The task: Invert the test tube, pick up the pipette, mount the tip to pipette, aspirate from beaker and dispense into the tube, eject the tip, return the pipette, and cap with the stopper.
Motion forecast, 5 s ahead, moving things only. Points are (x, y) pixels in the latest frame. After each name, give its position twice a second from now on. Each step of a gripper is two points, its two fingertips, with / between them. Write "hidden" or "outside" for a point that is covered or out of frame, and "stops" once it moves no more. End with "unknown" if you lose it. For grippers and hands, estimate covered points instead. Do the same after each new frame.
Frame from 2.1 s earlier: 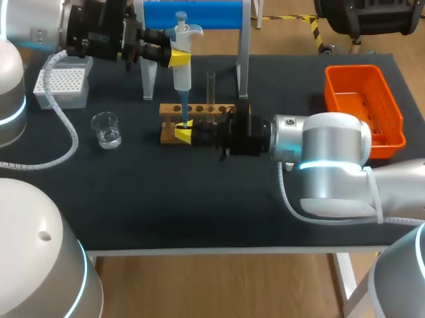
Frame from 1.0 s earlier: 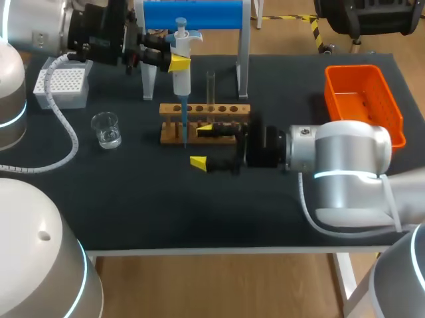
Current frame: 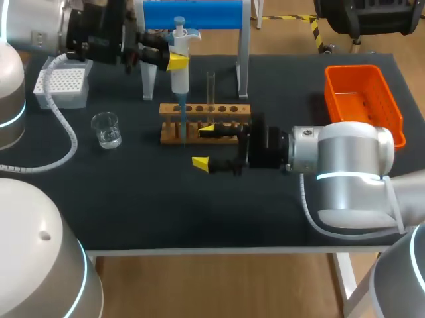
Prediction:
white pipette with blue plunger: (180, 57) (135, 48) (105, 47) (94, 50) stops
blue pipette tip: (183, 125) (142, 113) (115, 111) (107, 113) stops
robot's left gripper: (188, 52)/(189, 59) (144, 39)/(146, 47) (108, 40)/(110, 47) (97, 45)/(99, 51) stops
robot's right gripper: (190, 159)/(195, 134) (190, 159)/(196, 134) (190, 159)/(196, 134) (190, 159)/(196, 134) (190, 159)/(196, 134) (190, 159)/(196, 134) (185, 160)/(190, 134) (167, 158)/(176, 132) (152, 158)/(163, 132) (142, 156)/(156, 131) (134, 150)/(151, 126)

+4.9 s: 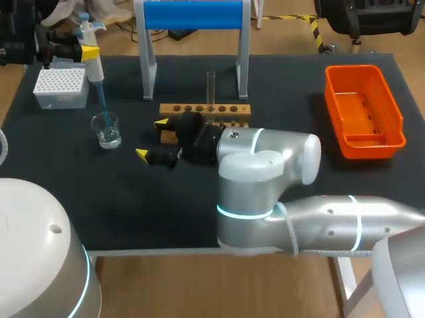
white pipette with blue plunger: (92, 49) (92, 49) (90, 48) (88, 47) (86, 46) (85, 45) (83, 54) (85, 62) (85, 66) (85, 68) (86, 70)
blue pipette tip: (106, 113) (106, 113) (105, 112) (104, 110) (102, 107) (101, 106) (103, 112) (104, 119) (104, 121) stops
robot's left gripper: (96, 43)/(99, 49) (96, 43)/(99, 49) (96, 43)/(99, 50) (92, 44)/(94, 51) (92, 41)/(94, 47) (89, 40)/(91, 47) (88, 47)/(90, 54) (89, 57)/(91, 63) (90, 62)/(92, 68) stops

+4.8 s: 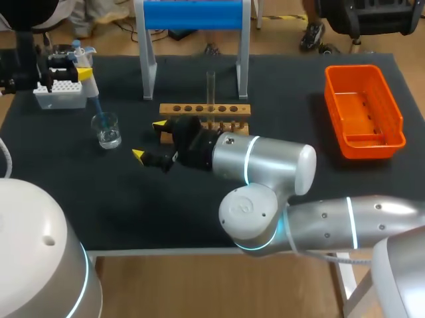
robot's right gripper: (132, 151)/(150, 128) (132, 151)/(150, 127) (132, 151)/(150, 128) (132, 151)/(150, 127) (132, 141)/(151, 117) (132, 127)/(150, 101) (133, 110)/(150, 81) (144, 85)/(159, 52) (148, 61)/(156, 28) (143, 50)/(144, 18) (137, 47)/(135, 16)

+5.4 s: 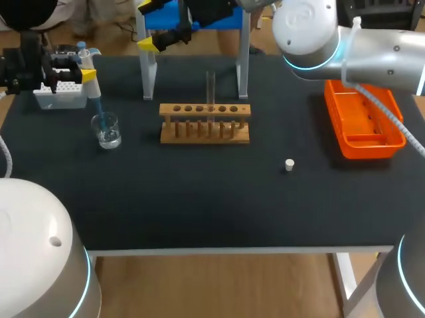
robot's right gripper: (137, 46)/(136, 15) (122, 37)/(122, 7) (108, 25)/(108, 14) (96, 21)/(96, 21) (85, 31)/(85, 31) (79, 36)/(79, 36) (77, 40)/(77, 40) (76, 43)/(76, 43) (76, 46)/(76, 46) (78, 51)/(78, 51) (77, 49)/(77, 49)

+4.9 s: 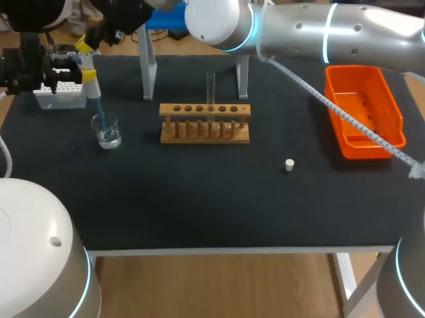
robot's right gripper: (77, 51)/(77, 51) (75, 43)/(75, 43) (76, 43)/(76, 43) (74, 44)/(74, 44) (75, 45)/(75, 45) (76, 44)/(76, 44) (78, 48)/(78, 48) (79, 54)/(79, 54) (79, 52)/(79, 52) (83, 30)/(84, 18) (131, 27)/(125, 0)

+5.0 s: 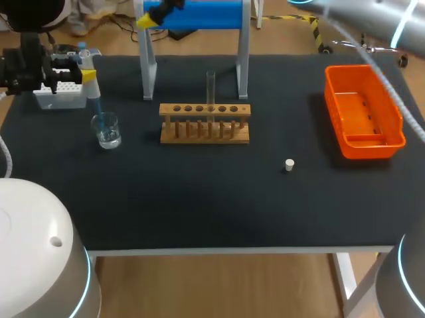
robot's right gripper: (135, 27)/outside (199, 24)/outside (240, 47)/(235, 18) (238, 74)/(236, 46) (236, 85)/(237, 59) (232, 89)/(232, 63) (231, 87)/(230, 61) (231, 89)/(230, 63) (225, 90)/(221, 65) (219, 94)/(213, 71) (213, 99)/(206, 77)

